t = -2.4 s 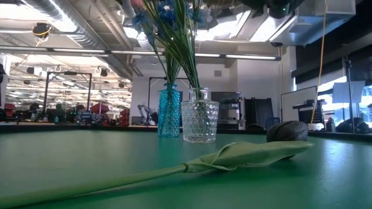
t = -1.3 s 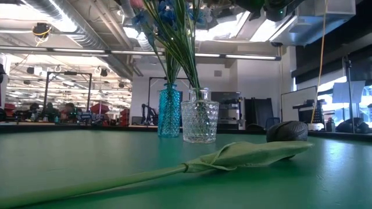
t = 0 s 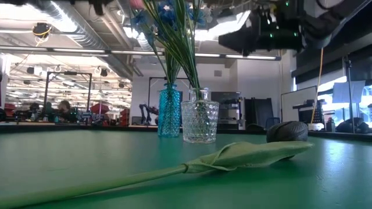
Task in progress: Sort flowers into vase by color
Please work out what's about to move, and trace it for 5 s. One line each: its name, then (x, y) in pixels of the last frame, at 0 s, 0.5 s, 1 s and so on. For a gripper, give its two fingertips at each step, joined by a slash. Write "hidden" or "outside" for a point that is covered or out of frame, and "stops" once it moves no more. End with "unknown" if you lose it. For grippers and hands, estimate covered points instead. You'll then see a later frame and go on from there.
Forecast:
blue artificial flower: (155, 48) (155, 48) (155, 48) (156, 48) (158, 48) (158, 47) (159, 47) (155, 41) (154, 39) (155, 41) (157, 44)
pink artificial tulip: (155, 51) (155, 51) (155, 51) (160, 51) (164, 51) stops
robot's left gripper: outside (129, 4)/(129, 4) (143, 15)/(143, 15) (152, 19)/(152, 19) (162, 36)/(162, 36) (163, 44)/(163, 44) (163, 44)/(163, 44) (156, 33)/(156, 33) (153, 27)/(153, 27) (153, 27)/(153, 27) (158, 33)/(158, 33)
robot's right gripper: (219, 37)/(219, 41) (207, 66)/(207, 70) (195, 72)/(195, 78) (185, 83)/(184, 88) (182, 85)/(181, 90) (182, 85)/(181, 90) (182, 86)/(181, 91) (182, 88)/(182, 93) (182, 88)/(182, 93) (175, 78)/(175, 83) (173, 77)/(173, 82)

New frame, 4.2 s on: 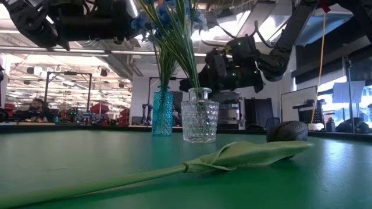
teal textured glass vase: (163, 112) (164, 112) (167, 112) (177, 113) (176, 113) (175, 113) (173, 113) (170, 113) (168, 113) (166, 113) (169, 113)
white artificial flower sprig with grassy leaves: (168, 57) (169, 57) (171, 57) (180, 58) (181, 60) (179, 60) (175, 61) (171, 61) (170, 62) (171, 62) (183, 64)
pink artificial tulip: (163, 51) (163, 51) (166, 52) (176, 53) (178, 54) (178, 55) (174, 55) (171, 55) (170, 55) (173, 56) (182, 58)
robot's left gripper: (153, 26)/(153, 26) (156, 32)/(156, 32) (159, 36)/(159, 36) (158, 47)/(158, 47) (158, 47)/(158, 47) (158, 47)/(158, 47) (159, 46)/(159, 46) (159, 46)/(159, 46) (159, 46)/(159, 46) (159, 49)/(159, 49) (159, 50)/(159, 50)
robot's right gripper: (181, 83)/(181, 88) (173, 76)/(172, 81) (173, 77)/(173, 82) (173, 78)/(173, 83) (178, 96)/(180, 99) (178, 91)/(179, 95) (176, 86)/(180, 94) (171, 77)/(174, 85) (167, 85)/(171, 92) (170, 84)/(174, 92) (190, 77)/(193, 86)

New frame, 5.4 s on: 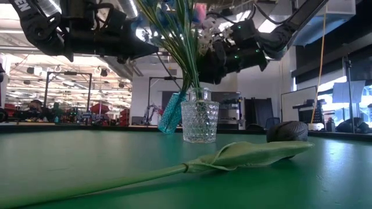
teal textured glass vase: (173, 113) (173, 113) (169, 113) (167, 113) (166, 113) (166, 113) (167, 113) (166, 113) (167, 113) (166, 113) (162, 113)
blue artificial flower: (156, 44) (154, 45) (149, 43) (147, 44) (147, 46) (147, 47) (146, 48) (146, 48) stops
white artificial flower sprig with grassy leaves: (193, 66) (191, 65) (180, 63) (172, 62) (169, 62) stops
pink artificial tulip: (189, 60) (187, 59) (179, 57) (171, 56) (167, 56) (166, 56) (166, 56) (165, 56) (166, 56) (165, 56) (162, 56)
robot's left gripper: (158, 50)/(158, 50) (157, 52)/(157, 52) (151, 49)/(151, 49) (149, 49)/(149, 49) (148, 51)/(148, 51) (149, 51)/(149, 51) (149, 54)/(149, 54) stops
robot's right gripper: (188, 69)/(190, 79) (184, 55)/(186, 66) (183, 50)/(185, 61) (181, 48)/(184, 60) (188, 51)/(190, 61) (210, 51)/(212, 61) (186, 85)/(189, 94) (168, 89)/(172, 98) (167, 94)/(173, 101) (168, 95)/(171, 98) (169, 97)/(170, 97)

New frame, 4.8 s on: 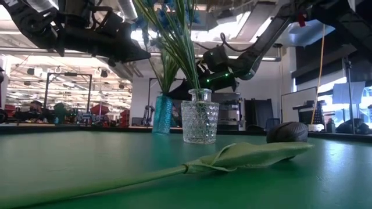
teal textured glass vase: (163, 113) (161, 113) (162, 113) (164, 113) (166, 113) (169, 112) (164, 107) (156, 101) (151, 98) (149, 99) (152, 102)
blue artificial flower: (148, 51) (148, 51) (148, 51) (148, 52) (148, 52) (148, 52) (145, 48) (142, 44) (141, 41) (142, 43) (144, 46)
white artificial flower sprig with grassy leaves: (167, 63) (165, 62) (165, 62) (166, 62) (167, 61) (169, 60) (161, 53) (152, 45) (146, 41) (146, 43) (148, 47)
pink artificial tulip: (163, 56) (161, 56) (161, 56) (162, 55) (163, 55) (163, 54) (155, 48) (144, 41) (138, 37) (138, 38) (137, 41)
robot's left gripper: (150, 54)/(150, 54) (150, 56)/(150, 56) (150, 58)/(150, 58) (151, 58)/(151, 58) (151, 59)/(151, 59) (151, 59)/(151, 59) (150, 52)/(150, 52) (140, 34)/(140, 34) (134, 30)/(134, 30) (136, 40)/(136, 40) (140, 49)/(140, 49)
robot's right gripper: (169, 96)/(170, 98) (169, 95)/(169, 96) (166, 91)/(169, 96) (162, 88)/(167, 96) (158, 96)/(168, 101) (164, 107)/(172, 110) (162, 101)/(169, 104) (151, 89)/(157, 93) (142, 84)/(148, 89) (140, 83)/(146, 89) (142, 88)/(148, 92)

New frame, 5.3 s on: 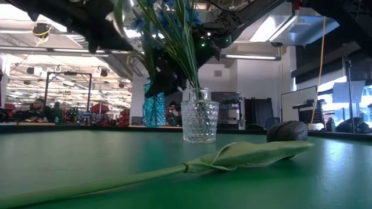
teal textured glass vase: (155, 103) (148, 95) (145, 90) (146, 92) stops
blue artificial flower: (146, 48) (143, 40) stops
white artificial flower sprig with grassy leaves: (150, 49) (146, 40) (143, 35) (144, 37) stops
pink artificial tulip: (136, 44) (140, 34) (143, 29) (144, 30) stops
robot's left gripper: (132, 54)/(132, 54) (131, 54)/(131, 54) (128, 42)/(128, 42) (130, 19)/(130, 16) (136, 14)/(138, 10) (136, 13)/(139, 10) (143, 21)/(145, 18) (142, 16)/(143, 14) (140, 20)/(143, 17) (134, 17)/(136, 13) (133, 17)/(136, 13)
robot's right gripper: (145, 90)/(152, 94) (138, 77)/(144, 83) (140, 82)/(147, 87) stops

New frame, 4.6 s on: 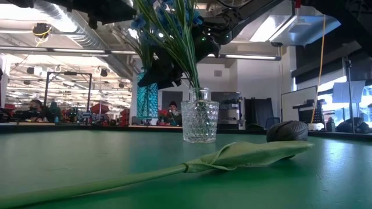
teal textured glass vase: (148, 94) (148, 94) (148, 94) (148, 96) (149, 98) (151, 101) (154, 103) (152, 102) (148, 97) (146, 93) (146, 91)
blue artificial flower: (142, 39) (142, 39) (142, 39) (142, 41) (142, 42) (142, 44) (142, 46) (139, 46) (141, 42) (142, 38) (143, 36)
white artificial flower sprig with grassy leaves: (146, 39) (146, 39) (146, 39) (146, 41) (146, 43) (147, 46) (149, 49) (147, 48) (146, 42) (146, 37) (146, 35)
pink artificial tulip: (145, 33) (144, 33) (144, 33) (145, 34) (146, 36) (147, 39) (148, 42) (144, 41) (144, 35) (144, 31) (145, 29)
robot's left gripper: (133, 16)/(136, 12) (135, 19)/(137, 16) (136, 24)/(139, 21) (134, 22)/(136, 20) (137, 19)/(137, 19) (143, 32)/(143, 32) (142, 39)/(142, 39) (140, 41)/(140, 41) (143, 31)/(143, 31) (142, 21)/(142, 21) (154, 34)/(154, 34)

